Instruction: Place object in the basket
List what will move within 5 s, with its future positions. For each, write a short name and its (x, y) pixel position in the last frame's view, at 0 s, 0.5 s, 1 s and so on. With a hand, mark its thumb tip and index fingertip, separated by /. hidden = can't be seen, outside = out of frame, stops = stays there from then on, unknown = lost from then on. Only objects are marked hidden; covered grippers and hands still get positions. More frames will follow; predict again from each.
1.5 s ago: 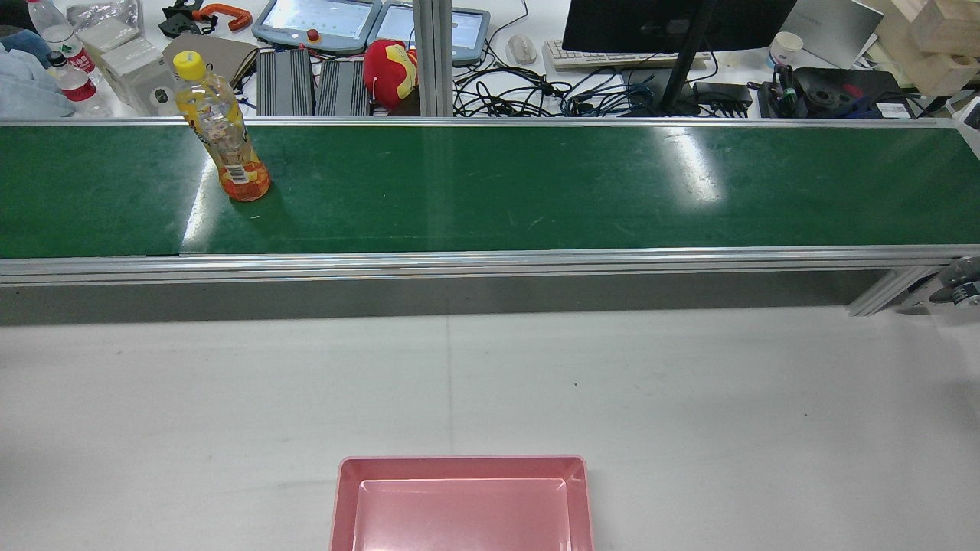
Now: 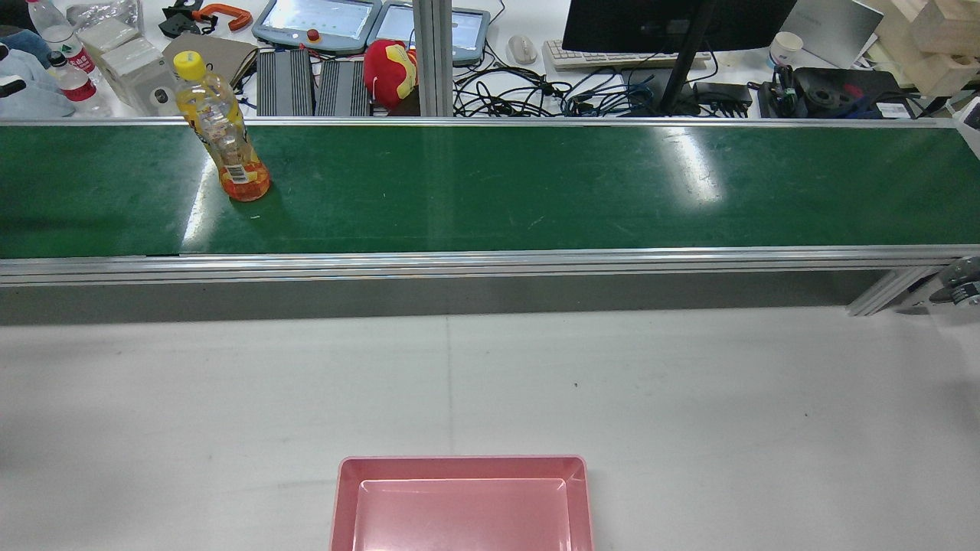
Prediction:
yellow-capped tea bottle: (224, 133) (224, 133) (224, 133) (224, 133) (225, 133) (232, 131) (224, 134) (279, 213) (340, 300) (398, 388) (412, 476)
five-fingered robot hand: outside (86, 148)/(78, 40) (169, 144)/(160, 42) (218, 147)/(208, 47) (250, 150)/(240, 57) (272, 128)/(263, 59) (271, 112)/(270, 90) (330, 192)/(335, 171) (396, 284)/(407, 258) (458, 377)/(476, 344) (480, 484)/(507, 418)

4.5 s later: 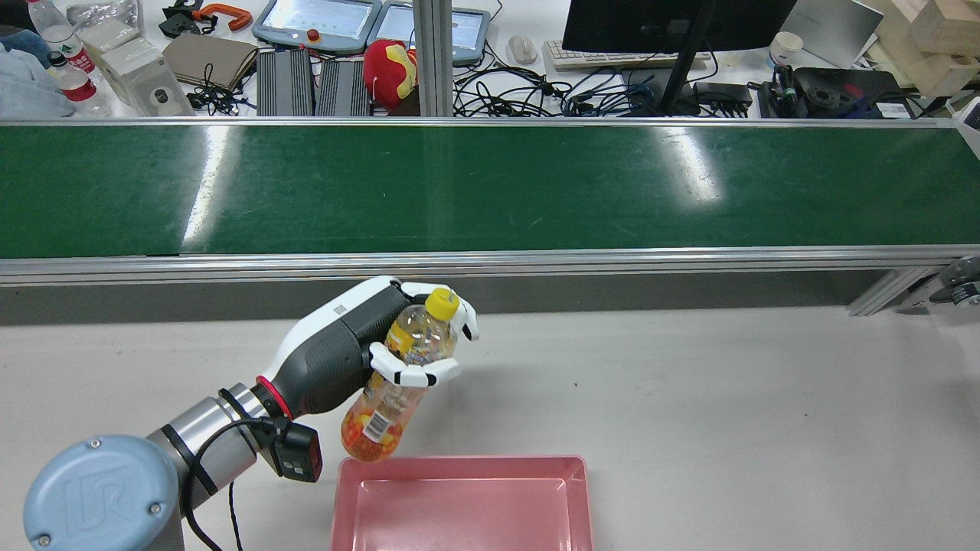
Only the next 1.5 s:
yellow-capped tea bottle: (397, 380) (412, 474) hidden hidden
five-fingered robot hand: (456, 367)/(473, 337) (480, 479)/(506, 416) (472, 526)/(505, 416) (467, 549)/(504, 415)

